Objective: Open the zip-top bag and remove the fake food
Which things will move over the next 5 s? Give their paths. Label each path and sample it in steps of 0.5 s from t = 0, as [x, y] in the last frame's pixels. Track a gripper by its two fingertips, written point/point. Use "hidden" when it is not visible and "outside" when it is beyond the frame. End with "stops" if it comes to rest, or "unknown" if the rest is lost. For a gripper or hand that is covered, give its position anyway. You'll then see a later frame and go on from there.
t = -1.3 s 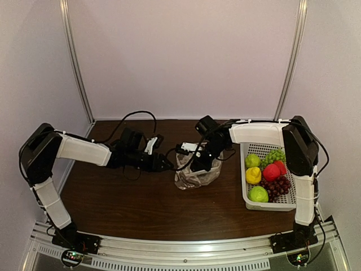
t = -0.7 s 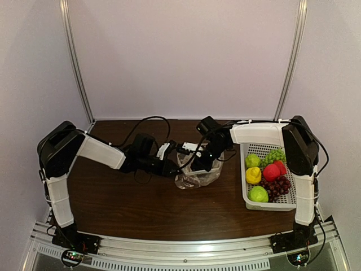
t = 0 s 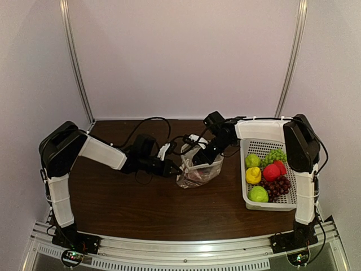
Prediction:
clear polka-dot zip-top bag: [200, 166] [199, 166] [200, 158] [205, 150] [208, 152] [198, 153] [175, 150] [177, 152] stops
red fake apple: [197, 170] [201, 166] [206, 154] [210, 145] [212, 149] [224, 146] [262, 162] [262, 172] [261, 178] stops
robot's left gripper: [181, 172]/[181, 172] [180, 175]/[180, 175] [179, 175]/[179, 175] [180, 163]/[180, 163] [181, 157]/[181, 157] [170, 154]/[170, 154] [153, 152]/[153, 152] [144, 155]/[151, 156] [124, 116]/[144, 119] [109, 112]/[131, 116] [107, 122]/[129, 127]
robot's right gripper: [191, 169]/[198, 161] [192, 169]/[199, 162] [198, 152]/[204, 143] [206, 146]/[210, 136] [197, 151]/[201, 141] [216, 145]/[221, 134] [254, 165]/[261, 154] [258, 175]/[267, 161] [261, 127]/[277, 119] [265, 115]/[284, 112] [269, 118]/[289, 115]

